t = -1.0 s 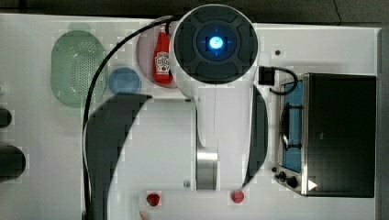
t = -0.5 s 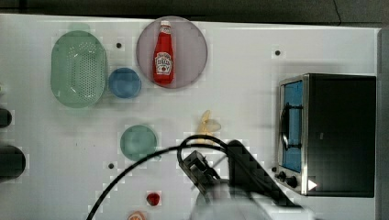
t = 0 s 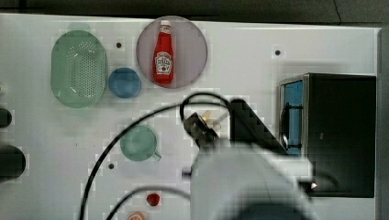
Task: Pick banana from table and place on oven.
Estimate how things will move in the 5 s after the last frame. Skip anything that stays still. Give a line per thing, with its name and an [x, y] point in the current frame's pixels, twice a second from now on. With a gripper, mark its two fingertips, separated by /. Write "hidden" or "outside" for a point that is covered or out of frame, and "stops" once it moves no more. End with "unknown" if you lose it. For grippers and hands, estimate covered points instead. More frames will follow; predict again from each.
peeled yellow toy banana: [207, 128] hidden hidden hidden hidden hidden hidden [233, 109] [274, 110] [337, 113] [352, 150]
gripper: [230, 164]/[200, 127] [214, 141]/[194, 119] [213, 140]/[196, 120] [218, 133]/[203, 112] [209, 146]/[195, 129] [206, 135]/[201, 128] [206, 137]/[201, 130] [215, 131]/[207, 122] [246, 119]/[237, 107] [322, 137]/[314, 125] [359, 167]/[349, 156]

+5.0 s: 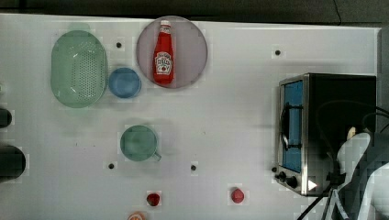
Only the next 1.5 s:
peeled yellow toy banana: [353, 153] hidden hidden [348, 146]
gripper: [360, 167]/[349, 156] [368, 152]/[342, 130] [350, 149]/[321, 124] [284, 150]/[253, 116]

